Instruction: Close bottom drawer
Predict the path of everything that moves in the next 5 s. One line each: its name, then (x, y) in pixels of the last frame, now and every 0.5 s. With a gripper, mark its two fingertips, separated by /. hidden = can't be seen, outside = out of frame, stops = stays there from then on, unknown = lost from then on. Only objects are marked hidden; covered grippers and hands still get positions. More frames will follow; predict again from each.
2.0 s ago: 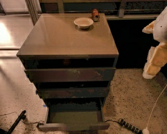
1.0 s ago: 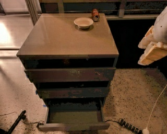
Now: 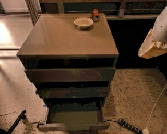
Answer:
robot gripper: (139, 53)/(140, 56) (135, 64)/(136, 67) (131, 75)/(132, 78) (127, 85)/(128, 88) (124, 93)/(125, 95) (121, 100)/(122, 103) (118, 108)/(120, 111) (118, 109)/(119, 112) (117, 117)/(118, 119) (116, 125)/(117, 127) (114, 126)/(116, 128)

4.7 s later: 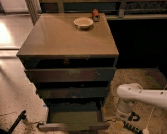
robot gripper: (115, 126)/(116, 129) (114, 126)/(115, 128) (112, 124)/(113, 127) (111, 125)/(112, 127) (112, 129)/(113, 131) (113, 133)/(114, 133) (111, 133)/(112, 133) (109, 132)/(110, 133) (109, 133)/(110, 133) stops

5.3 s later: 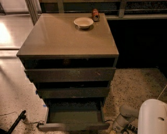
dark grey bottom drawer: (74, 114) (74, 114) (74, 112) (74, 112) (74, 111) (74, 111) (74, 111) (74, 109) (75, 105) (75, 104) (75, 102)
robot gripper: (109, 133)/(110, 133) (106, 130)/(107, 132) (104, 125)/(106, 128) (104, 125)/(106, 128) (104, 125)/(106, 128) (103, 126)/(105, 129) (103, 127)/(104, 129) (101, 123)/(102, 125) (99, 117)/(100, 119) (97, 113)/(98, 116) (94, 109)/(94, 112)

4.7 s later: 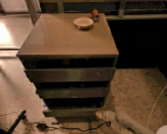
dark grey bottom drawer: (75, 103) (75, 101) (75, 99) stops
robot gripper: (96, 112)/(97, 115) (93, 108)/(93, 110) (90, 103)/(90, 105) (90, 105)/(91, 107) (91, 107)/(92, 109) (93, 109)/(93, 111) (92, 108)/(92, 110) (89, 104)/(90, 107) (86, 99)/(87, 101) (87, 100)/(87, 102) (88, 102)/(89, 104)

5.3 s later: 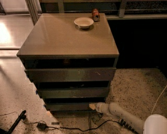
robot gripper: (89, 104)/(90, 107) (90, 107)/(91, 109) (90, 106)/(90, 108) (88, 102)/(89, 105) (87, 99)/(87, 102) (87, 101)/(87, 103) (86, 102)/(87, 105) (88, 104)/(88, 106) (89, 104)/(90, 107) (89, 105)/(90, 107) (90, 106)/(91, 108)

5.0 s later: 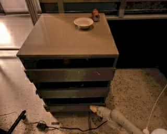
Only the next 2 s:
robot gripper: (90, 106)/(91, 108) (88, 105)/(89, 107) (87, 105)/(87, 107) (90, 108)/(90, 110) (93, 111)/(93, 114)

